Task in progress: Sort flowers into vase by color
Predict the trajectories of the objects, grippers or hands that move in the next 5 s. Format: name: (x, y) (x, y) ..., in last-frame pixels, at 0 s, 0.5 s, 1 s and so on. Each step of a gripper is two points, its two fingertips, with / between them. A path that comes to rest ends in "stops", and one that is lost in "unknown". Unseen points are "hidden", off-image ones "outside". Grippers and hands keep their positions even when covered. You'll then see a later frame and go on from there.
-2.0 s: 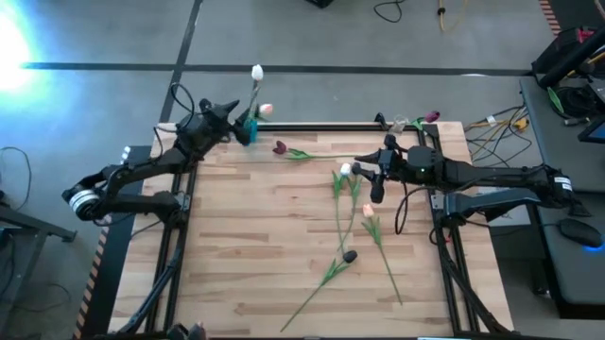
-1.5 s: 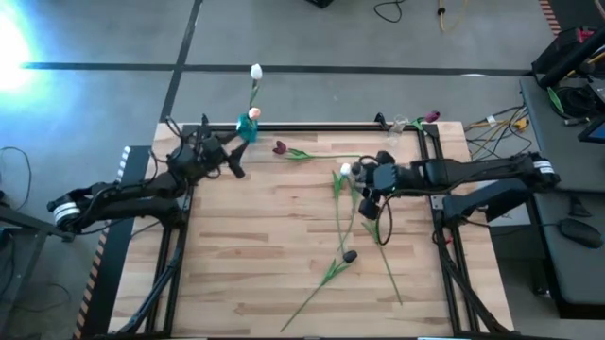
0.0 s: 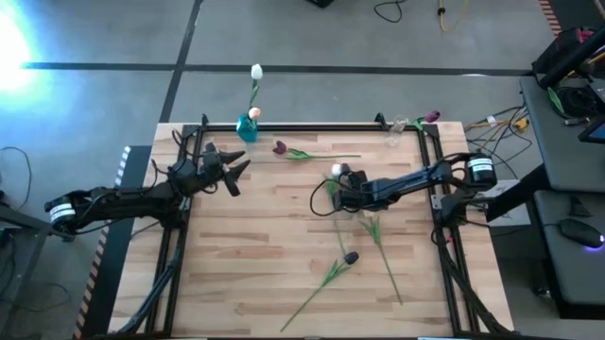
black tulip: (349, 199) (362, 156) (375, 113) (383, 88) (386, 79) (387, 79) (394, 78) (395, 77) (396, 77) (393, 81) (388, 89)
robot's right gripper: (350, 192)/(351, 192) (358, 153)/(359, 153) (369, 103)/(370, 103) (383, 68)/(384, 67) (382, 66)/(383, 66) (383, 66)/(383, 66) (389, 67)/(389, 67) (391, 68)/(391, 68) (391, 68)/(391, 68) (392, 70)/(392, 70) (386, 83)/(386, 83)

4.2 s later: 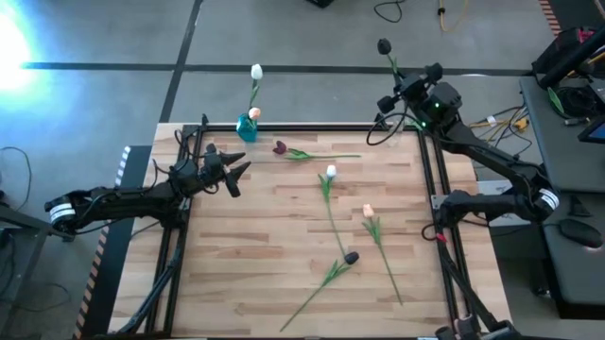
black tulip: (396, 77) (391, 83) (387, 94) (387, 93) (387, 88) (386, 86) (386, 86) (389, 82) (389, 81) (385, 84) (387, 87)
robot's right gripper: (393, 68)/(393, 68) (389, 74)/(389, 74) (386, 87)/(386, 87) (381, 80)/(382, 80) (383, 76)/(383, 76) (378, 77)/(378, 77) (381, 76)/(381, 76) (385, 70)/(386, 70) (387, 68)/(387, 68) (381, 72)/(382, 71) (386, 76)/(388, 75)

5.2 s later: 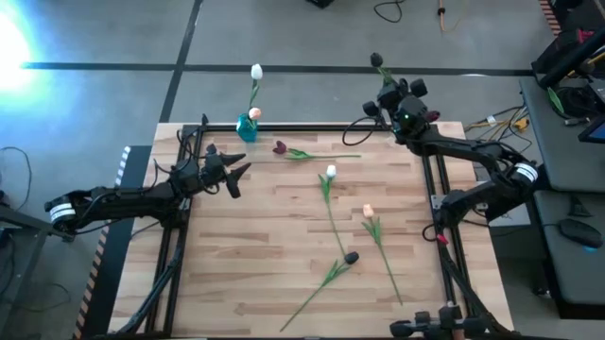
black tulip: (389, 89) (397, 100) stops
white tulip: (331, 206) (331, 206) (331, 206) (331, 206) (331, 206) (331, 206) (331, 206) (334, 202) (334, 192) (325, 184) (321, 181)
peach tulip: (380, 247) (380, 247) (380, 247) (380, 247) (380, 247) (380, 247) (380, 247) (381, 246) (386, 242) (389, 238) (389, 238)
robot's left gripper: (246, 156)/(251, 164) (246, 156)/(251, 164) (246, 156)/(251, 164) (250, 162)/(252, 165) (254, 171)/(254, 171) (256, 174)/(256, 174) (258, 174)/(258, 174) (258, 173)/(258, 173) (258, 172)/(258, 172) (259, 177)/(259, 177) (262, 177)/(262, 181)
robot's right gripper: (385, 79)/(389, 77) (388, 87)/(397, 84) (382, 92)/(390, 88) (358, 124)/(359, 124) (347, 159)/(347, 159) (336, 182)/(340, 178) (325, 190)/(333, 185) (324, 184)/(329, 182) (321, 176)/(321, 176) (299, 171)/(299, 171) (289, 169)/(289, 168)

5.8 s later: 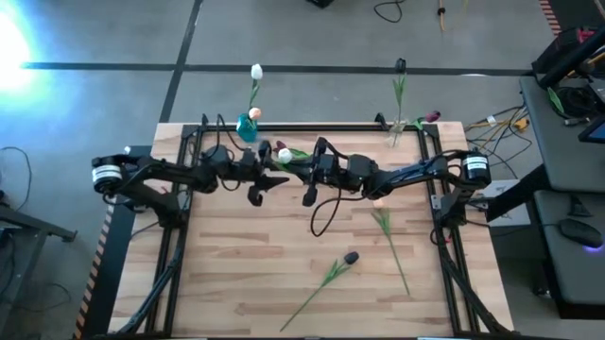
peach tulip: (251, 121) (251, 121) (251, 121) (251, 121) (250, 119) (239, 118) (240, 119) (252, 120) stops
white tulip: (314, 177) (314, 176) (313, 176) (301, 169) (263, 132) (237, 108) (231, 92) (235, 84) (233, 85) (230, 86) (233, 98)
robot's left gripper: (291, 170)/(290, 179) (297, 172)/(295, 178) (296, 175)/(296, 175) (288, 165)/(288, 165) (257, 128)/(257, 128) (229, 102)/(229, 102) (228, 87)/(228, 87) (233, 81)/(233, 81) (232, 82)/(232, 82) (229, 85)/(229, 85) (234, 98)/(234, 98)
robot's right gripper: (285, 163)/(286, 163) (286, 163)/(286, 163) (285, 164)/(286, 160) (291, 165)/(295, 154) (295, 164)/(296, 161) stops

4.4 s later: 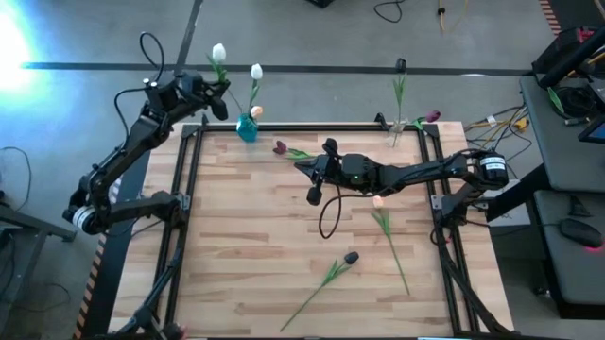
white tulip: (229, 83) (233, 95) (233, 107) (231, 105) (230, 116) (233, 120) (237, 121) (241, 121) (246, 122) stops
robot's left gripper: (229, 83)/(229, 83) (233, 95)/(233, 95) (234, 105)/(234, 105) (231, 100)/(235, 104) (232, 105)/(238, 111) (228, 114)/(234, 120) (225, 126)/(231, 133) (232, 140)/(236, 147) (234, 145)/(237, 150) stops
robot's right gripper: (295, 164)/(295, 164) (295, 164)/(295, 164) (295, 164)/(295, 164) (295, 164)/(295, 164) (295, 164)/(295, 164) (295, 163)/(295, 163) (298, 162)/(299, 161) (306, 156)/(308, 150) (300, 160)/(302, 154) (302, 159)/(304, 153) (305, 155)/(305, 155)

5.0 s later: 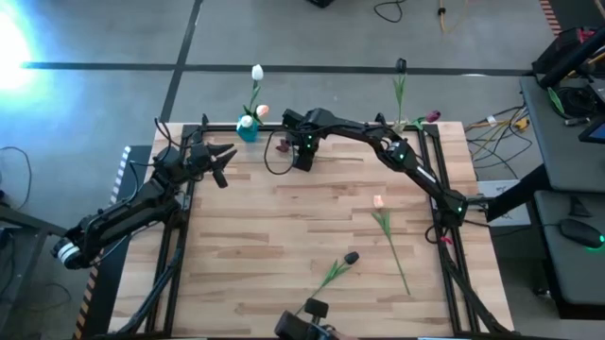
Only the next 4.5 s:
dark purple tulip: (313, 155) (301, 134) (307, 117) (343, 99) (395, 79) (401, 76) (403, 83) (402, 88) (403, 92) (401, 104)
robot's right gripper: (305, 155)/(305, 155) (294, 135)/(294, 134) (291, 119)/(291, 119) (336, 95)/(336, 94) (390, 71)/(390, 71) (398, 67)/(398, 67) (402, 74)/(402, 74) (401, 79)/(401, 79) (401, 84)/(402, 84) (400, 88)/(406, 87)

